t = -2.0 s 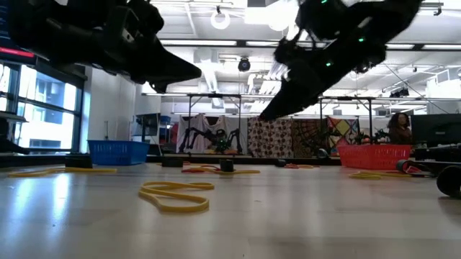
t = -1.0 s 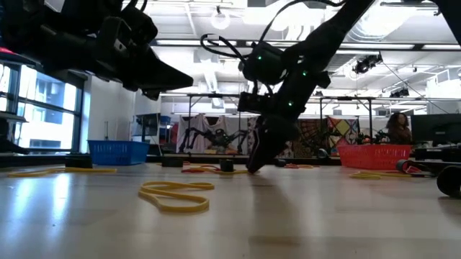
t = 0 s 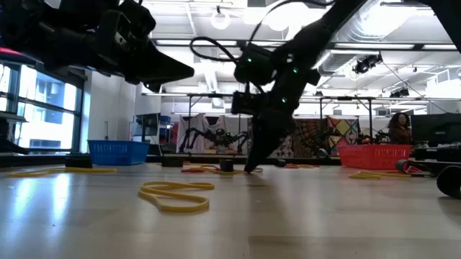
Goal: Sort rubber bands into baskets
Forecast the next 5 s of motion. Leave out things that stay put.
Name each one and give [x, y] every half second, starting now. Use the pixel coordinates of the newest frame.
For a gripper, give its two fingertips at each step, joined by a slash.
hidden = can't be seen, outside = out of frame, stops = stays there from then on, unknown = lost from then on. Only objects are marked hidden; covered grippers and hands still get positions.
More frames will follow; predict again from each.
yellow rubber band: [232, 170] [219, 158] [254, 135] [316, 103] hidden hidden hidden hidden hidden hidden hidden
black rolled strap: [227, 165] [218, 167] stops
robot's left gripper: [194, 72]/[194, 72] [193, 57]/[193, 57] [192, 60]/[192, 60] [190, 70]/[190, 70] [188, 76]/[188, 76] [186, 80]/[186, 80] [182, 80]/[182, 80] [182, 80]/[182, 80] [182, 80]/[182, 80] [181, 79]/[181, 79] [176, 70]/[176, 70]
robot's right gripper: [247, 171]/[247, 171] [234, 146]/[234, 146] [261, 114]/[261, 114] [331, 61]/[331, 61] outside outside outside outside outside outside outside

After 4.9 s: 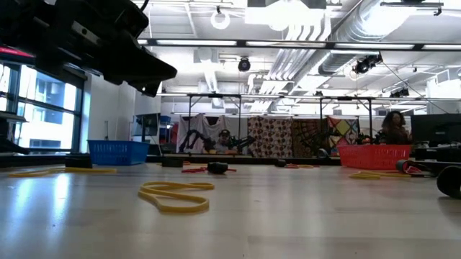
robot's left gripper: [175, 72]/[175, 72] [172, 66]/[172, 66] [171, 71]/[171, 71] [171, 71]/[171, 71] [171, 71]/[171, 71] [169, 77]/[169, 77] [177, 82]/[177, 82] [186, 88]/[186, 88] [191, 85]/[191, 85] stops
robot's right gripper: outside outside outside outside outside outside [346, 128]/[346, 128] [289, 127]/[292, 128] [286, 127]/[296, 129] [277, 147]/[289, 148] [275, 162]/[287, 162]

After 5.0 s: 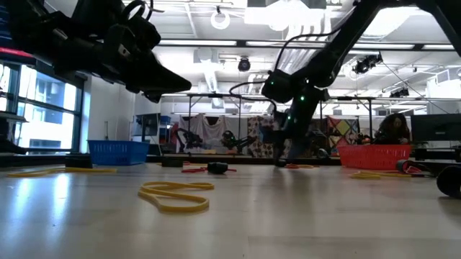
black rolled strap: [280, 163] [279, 160] [251, 139] [223, 117] [215, 107] [212, 101] [212, 100] [211, 100] [209, 99] [207, 96] [184, 94]
robot's left gripper: [191, 87]/[191, 87] [191, 88]/[191, 88] [193, 93]/[193, 93] [190, 98]/[191, 99] [195, 93]/[196, 93] [201, 100]/[201, 100] [203, 96]/[203, 96] [201, 98]/[201, 98] [201, 98]/[201, 98] [198, 95]/[198, 95] [176, 96]/[176, 96]
robot's right gripper: [275, 162]/[287, 162] [277, 160]/[277, 160] [241, 141]/[241, 141] [220, 120]/[220, 120] [210, 110]/[210, 110] [206, 104]/[206, 104] [205, 102]/[205, 102] [205, 100]/[205, 100] [203, 99]/[211, 102] [212, 89]/[222, 92] [218, 93]/[227, 93]

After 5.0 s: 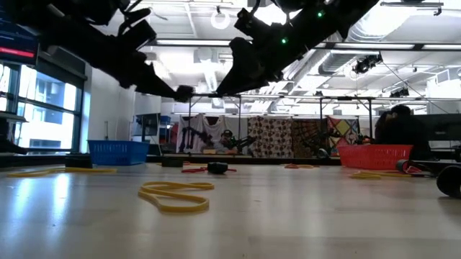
black rolled strap: [184, 94] [145, 111] [127, 128] [123, 140] hidden hidden hidden hidden hidden hidden hidden
robot's left gripper: [176, 96]/[176, 96] [133, 112]/[133, 112] [119, 130]/[119, 130] [112, 146]/[112, 146] [115, 147]/[115, 147] [115, 147]/[117, 147] [114, 144]/[118, 146] [140, 111]/[141, 111] [163, 103]/[163, 103] [167, 131]/[167, 131] [174, 139]/[174, 139]
robot's right gripper: [218, 93]/[227, 93] [225, 96]/[225, 96] [225, 96]/[225, 96] [225, 97]/[225, 97] [225, 98]/[225, 98] [226, 98]/[226, 98] [226, 98]/[226, 98] [226, 99]/[226, 99] [224, 112]/[224, 112] [214, 120]/[214, 120] [227, 125]/[227, 125]

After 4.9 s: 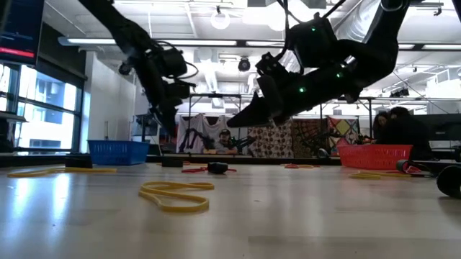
red rubber band: [175, 163] [175, 163] [175, 163] [175, 163] [175, 163] [175, 163] [175, 163] [175, 163] [175, 163] [175, 163] [179, 155]
robot's left gripper: [174, 137]/[174, 137] [175, 141]/[176, 142] [175, 141]/[174, 142] [175, 141]/[174, 142] [172, 149]/[171, 150] [172, 149]/[172, 150] [172, 149]/[171, 150] [176, 157]/[175, 159] [167, 159]/[165, 160] [173, 159]/[172, 159] [168, 160]/[168, 160]

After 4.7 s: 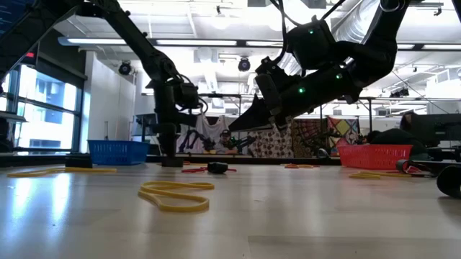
red rubber band: [175, 163] [182, 149] [189, 136] [197, 130] [206, 134] [209, 138] [209, 139] [211, 139] [227, 129] [257, 116] [311, 121]
robot's left gripper: [171, 159]/[171, 160] [165, 156]/[165, 156] [181, 120]/[181, 120] [194, 103]/[194, 103] [212, 102]/[212, 102] [208, 110]/[208, 110] [208, 110]/[208, 110] [209, 109]/[209, 109] [206, 97]/[204, 96] [202, 89]/[198, 86] [200, 73]/[195, 69]
robot's right gripper: [229, 130]/[229, 130] [229, 130]/[229, 130] [236, 133]/[236, 133] [228, 119]/[235, 121] [213, 110]/[223, 111] [211, 110]/[221, 110] [213, 116]/[221, 115] [215, 116]/[216, 116] [220, 107]/[220, 107] [261, 82]/[262, 82] [330, 83]/[330, 83]

